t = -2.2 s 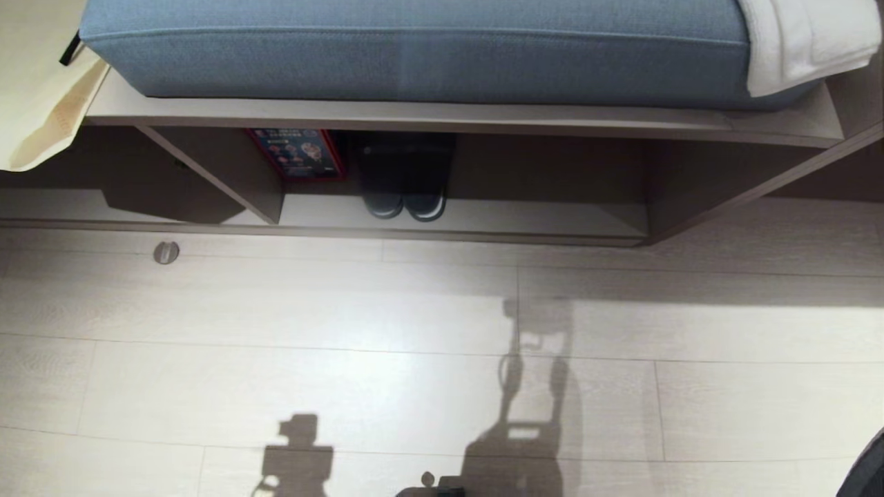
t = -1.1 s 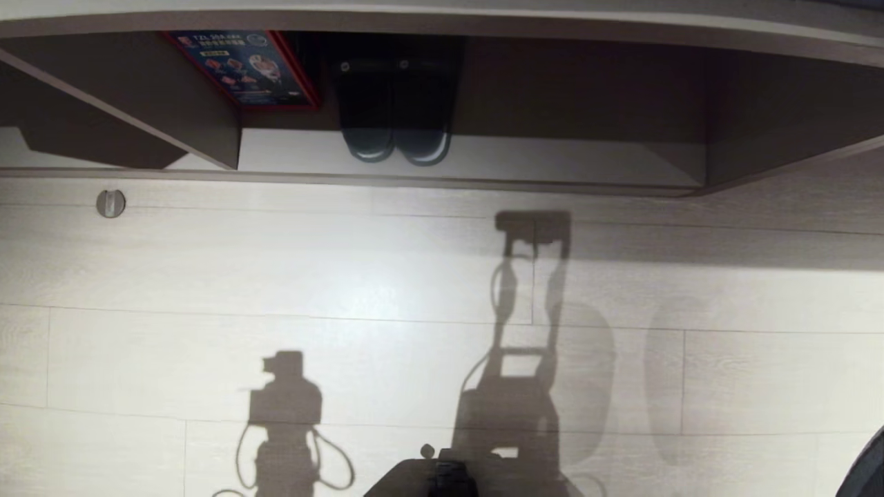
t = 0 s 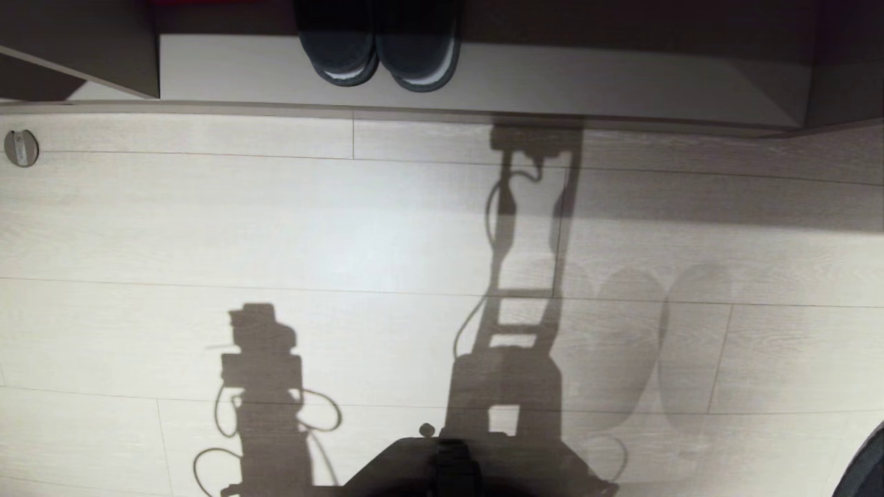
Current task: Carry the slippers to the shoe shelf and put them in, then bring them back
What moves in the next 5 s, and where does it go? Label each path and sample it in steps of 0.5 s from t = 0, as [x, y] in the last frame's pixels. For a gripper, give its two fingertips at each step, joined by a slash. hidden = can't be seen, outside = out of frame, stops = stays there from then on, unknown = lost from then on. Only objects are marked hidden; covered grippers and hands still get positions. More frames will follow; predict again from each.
dark slipper: [866, 472] [860, 444] [843, 359] [785, 254] [728, 149] [682, 74] [659, 62] [637, 49] [623, 50] stops
dark slipper: hidden hidden hidden hidden hidden [762, 86] [743, 70] [725, 55] [738, 55] [758, 61] [764, 61]
robot's right gripper: outside outside [874, 343]/[877, 342] [748, 168]/[751, 167] [736, 94]/[740, 93] [716, 27]/[719, 26] [698, 1]/[702, 0] [671, 11]/[712, 3] [659, 28]/[719, 16] [658, 45]/[726, 31] [663, 45]/[737, 30]

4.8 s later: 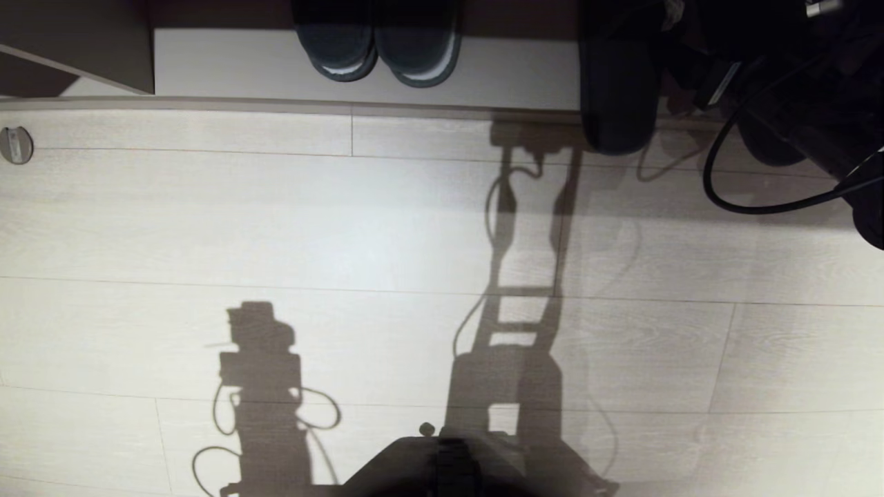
dark slipper: [764, 61] [765, 62] [765, 65] [747, 70] [727, 72] stops
robot's right gripper: [662, 44]/[734, 29] [661, 64]/[735, 48] [673, 64]/[751, 46] [655, 53]/[732, 39] [632, 36]/[709, 24] [631, 50]/[707, 36] [633, 74]/[712, 55] [638, 113]/[715, 90] [699, 130]/[782, 102] [838, 174]/outside outside

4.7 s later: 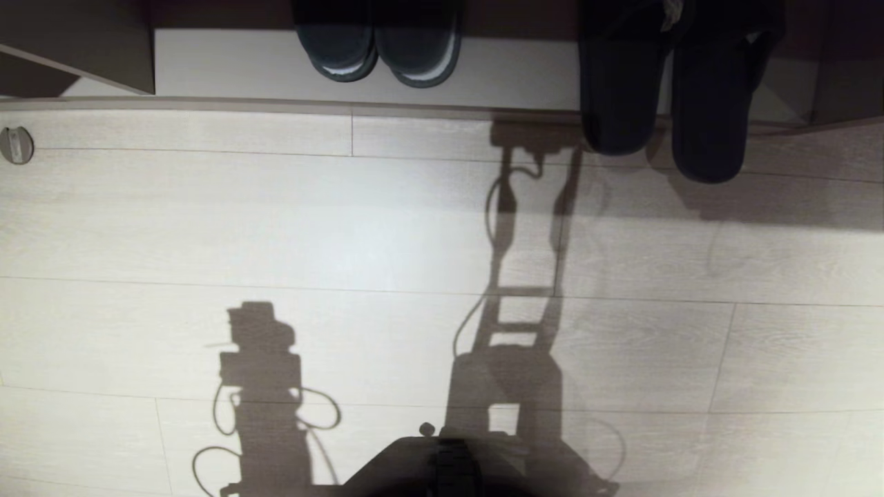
robot's right gripper: outside outside outside outside outside outside outside [880, 353]/[882, 352] [697, 198]/[731, 189] [663, 121]/[730, 106] [658, 59]/[740, 45]

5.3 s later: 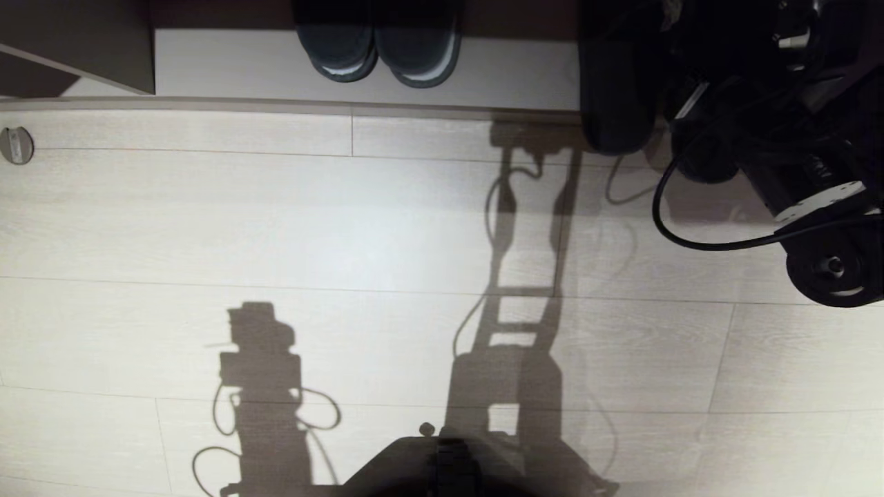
dark slipper: [623, 50] [623, 50] [624, 50] [637, 51] [671, 73] [752, 148] [833, 222] [853, 359] [815, 449] [809, 454] [807, 455]
dark slipper: [721, 73] [721, 73] [718, 70] [724, 69] [754, 83] hidden hidden hidden [876, 433] stops
robot's right gripper: [648, 43]/[733, 30] [643, 37]/[730, 27] [658, 19]/[713, 15] [683, 14]/[686, 14] [714, 40]/[717, 39] [796, 141]/[799, 140] outside outside outside outside outside

